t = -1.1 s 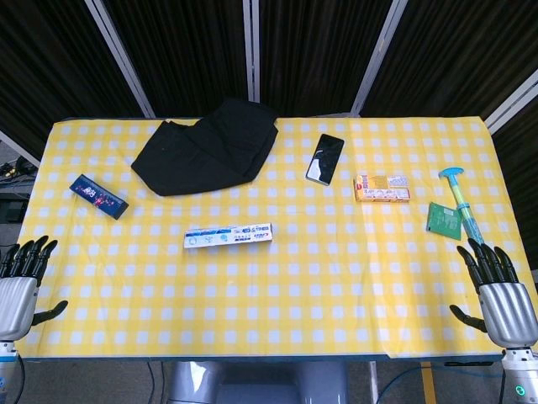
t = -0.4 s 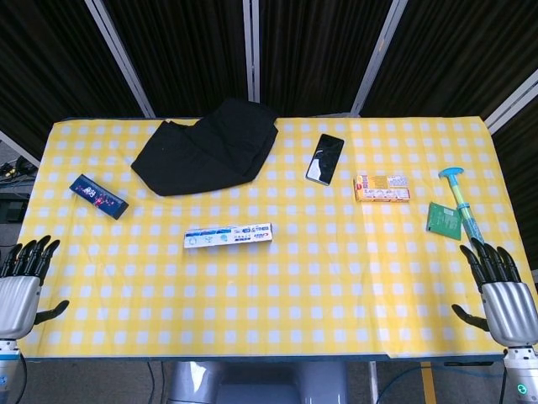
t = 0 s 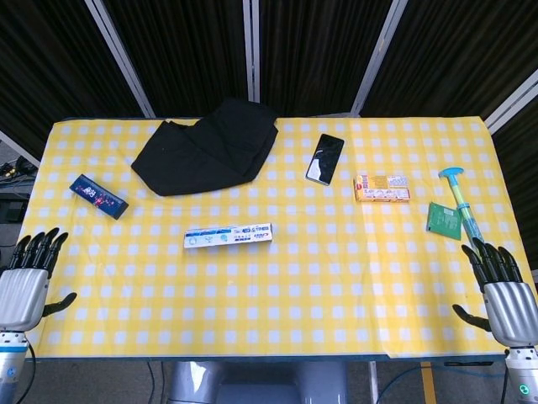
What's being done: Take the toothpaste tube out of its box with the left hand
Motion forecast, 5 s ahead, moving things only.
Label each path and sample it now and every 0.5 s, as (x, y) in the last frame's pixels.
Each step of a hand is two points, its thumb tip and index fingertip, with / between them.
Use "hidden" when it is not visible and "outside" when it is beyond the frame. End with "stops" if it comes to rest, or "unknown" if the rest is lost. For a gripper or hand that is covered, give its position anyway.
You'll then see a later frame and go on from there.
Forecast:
white and blue toothpaste box: (228, 236) (228, 236) (228, 236) (228, 236) (229, 235) (235, 230) (246, 225) (255, 211) (258, 193) (249, 187) (225, 220)
left robot hand: (76, 294)/(67, 233) (119, 260)/(123, 203) (184, 250)/(198, 200) (224, 253)/(236, 209) (233, 246)/(245, 209) (243, 242)/(252, 211) (252, 233)/(258, 205) (259, 214)/(264, 188) (261, 197)/(266, 166) (249, 191)/(253, 156) (219, 226)/(228, 196)
right robot hand: (453, 306)/(462, 246) (454, 306)/(464, 245) (461, 301)/(477, 240) (468, 298)/(489, 236) (474, 295)/(497, 233) (472, 295)/(496, 233) (472, 296)/(495, 233) (471, 297)/(494, 234) (470, 297)/(493, 234) (467, 298)/(488, 236) (462, 300)/(482, 238)

